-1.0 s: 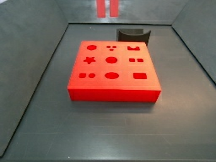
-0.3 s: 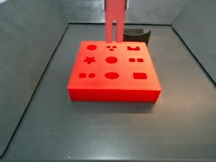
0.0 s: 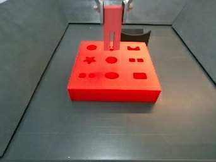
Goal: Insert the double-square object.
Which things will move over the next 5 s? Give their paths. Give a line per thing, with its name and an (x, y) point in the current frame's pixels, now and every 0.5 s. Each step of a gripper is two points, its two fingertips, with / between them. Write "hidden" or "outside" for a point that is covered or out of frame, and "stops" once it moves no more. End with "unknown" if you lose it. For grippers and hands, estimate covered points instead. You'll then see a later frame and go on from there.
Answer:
red double-square peg: (112, 27) (118, 34) (131, 42) (136, 38) (141, 36) (144, 38) (144, 40) (141, 41) stops
gripper: (120, 22)/(104, 22) (125, 30)/(110, 30) (138, 37)/(124, 38) (147, 30)/(132, 30) (149, 31)/(135, 32) (153, 34)/(139, 34) (151, 35)/(137, 35) (149, 37)/(135, 37) (149, 38)/(135, 38) (151, 39)/(138, 39) (149, 38)/(136, 38)

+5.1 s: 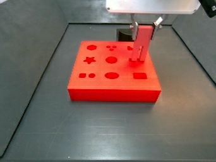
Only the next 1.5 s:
red double-square peg: (142, 43) (140, 44) (139, 47) (137, 57)
gripper: (149, 38)/(136, 38) (148, 39)/(134, 39) (147, 42)/(133, 42) (144, 55)/(132, 54)

